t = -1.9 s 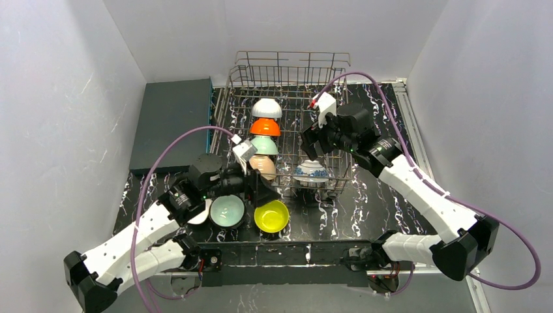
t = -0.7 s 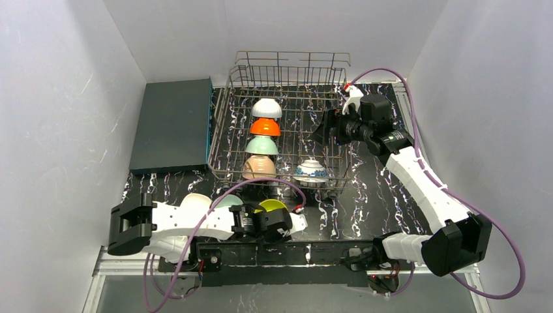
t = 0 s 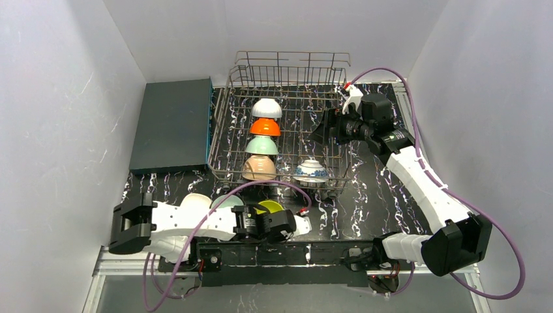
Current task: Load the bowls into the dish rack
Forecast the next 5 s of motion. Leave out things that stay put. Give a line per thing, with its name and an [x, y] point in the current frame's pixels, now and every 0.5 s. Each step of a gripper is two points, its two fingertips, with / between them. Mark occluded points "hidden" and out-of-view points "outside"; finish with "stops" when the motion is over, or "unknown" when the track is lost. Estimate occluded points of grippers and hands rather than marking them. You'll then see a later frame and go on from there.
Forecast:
yellow bowl: [269, 216] [284, 210] [286, 187] [274, 166] [272, 163] [270, 164] [268, 164] [267, 165] [276, 160] [290, 149] [303, 136]
robot's left gripper: [271, 232]/[272, 234] [288, 230]/[289, 232] [294, 206]/[294, 208] [285, 181]/[286, 183] [280, 175]/[281, 176] [281, 179]/[282, 181] [278, 181]/[279, 183] [277, 180]/[278, 182] [269, 169]/[284, 193] [262, 163]/[281, 188] [237, 146]/[261, 162]
robot's right gripper: [310, 136]/[328, 133] [308, 131]/[325, 128] [305, 130]/[321, 127] [295, 138]/[306, 136] [276, 153]/[287, 150] [266, 164]/[279, 161] [266, 166]/[279, 164] [267, 165]/[277, 164] [272, 166]/[282, 163] [289, 150]/[300, 147] [301, 140]/[312, 132]

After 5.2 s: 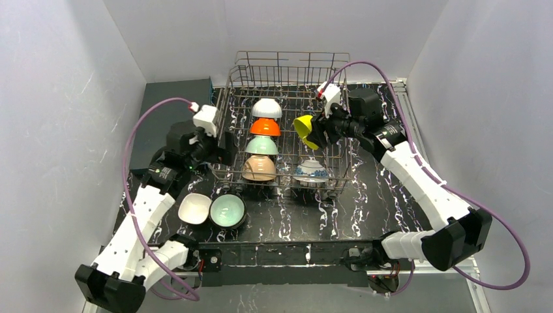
robot's left gripper: [212, 141]/[238, 148] [202, 145]/[226, 147] [206, 146]/[229, 148] [210, 147]/[232, 151] stops
robot's right gripper: [307, 136]/[318, 125] [311, 138]/[319, 123] [315, 145]/[319, 128] [314, 150]/[315, 133] [316, 148]/[317, 131] [318, 148]/[316, 131] [319, 150]/[315, 134] [315, 152]/[312, 136] [315, 143]/[315, 126] [314, 147]/[314, 130] [314, 150]/[313, 134]

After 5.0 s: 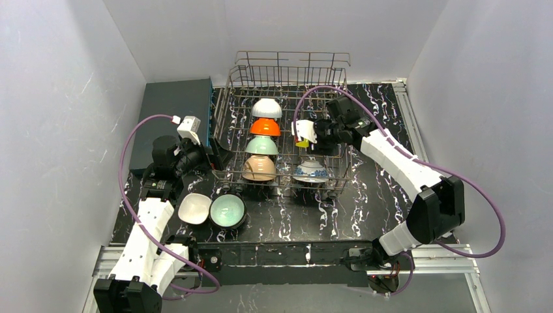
robot's left gripper: [213, 149]/[234, 152] [214, 149]/[234, 152] [214, 150]/[235, 153] [214, 150]/[235, 153] [215, 150]/[235, 153] [221, 148]/[239, 154] [215, 176]/[232, 171] [213, 203]/[224, 196] [226, 217]/[237, 212] [233, 214]/[244, 211] [243, 211]/[247, 210]
robot's right gripper: [314, 150]/[313, 134] [312, 151]/[312, 134] [312, 156]/[311, 133] [310, 153]/[311, 128] [308, 154]/[311, 131] [305, 150]/[312, 127] [313, 129]/[335, 117] [315, 138]/[337, 129] stops

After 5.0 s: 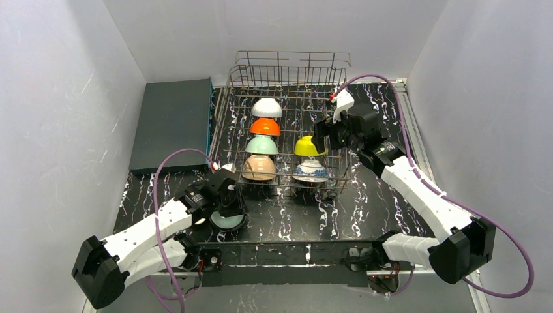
robot's left gripper: [243, 211]/[247, 210] [239, 211]/[243, 211] [250, 207]/[251, 207] [242, 214]/[252, 213] [252, 210]/[253, 210] [239, 211]/[248, 209] [213, 214]/[228, 210] stops

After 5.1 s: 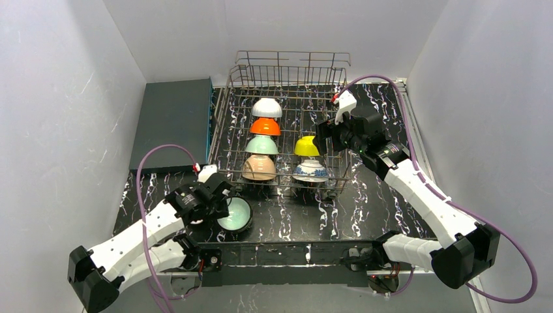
robot's left gripper: [216, 213]/[224, 211] [219, 214]/[229, 212] [211, 213]/[223, 211] [217, 212]/[224, 211] [217, 213]/[227, 211] [214, 214]/[221, 213] [214, 214]/[222, 213] [215, 213]/[222, 212] [217, 213]/[222, 213] [216, 220]/[222, 220] [230, 217]/[236, 216]

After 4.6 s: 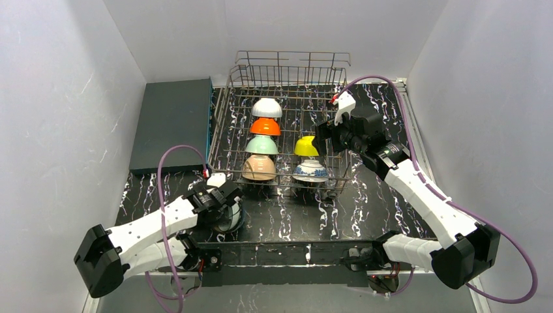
pale green bowl: [227, 214] [246, 207] [257, 203] [257, 203] [257, 203] [257, 203] [256, 204] [251, 205] [258, 206] [267, 208] [267, 208]
dark blue bowl: [229, 217] [247, 210] [257, 207] [257, 207] [257, 207] [257, 207] [256, 207] [255, 208] [261, 209] [268, 210] [268, 211]
robot's left gripper: [217, 220]/[222, 220] [234, 216]/[240, 215] [246, 206]/[255, 205] [237, 203]/[249, 202] [235, 204]/[242, 204] [238, 203]/[244, 203] [238, 203]/[244, 203] [239, 207]/[245, 207] [253, 203]/[259, 203] [264, 203]/[272, 203] [265, 206]/[277, 209]
robot's right gripper: [313, 142]/[334, 132] [311, 143]/[332, 132] [302, 153]/[316, 138] [301, 155]/[315, 140] [301, 156]/[316, 141] [302, 155]/[316, 140] [303, 154]/[318, 139] [303, 154]/[318, 139] [303, 155]/[318, 139] [305, 162]/[318, 146] [309, 173]/[322, 158]

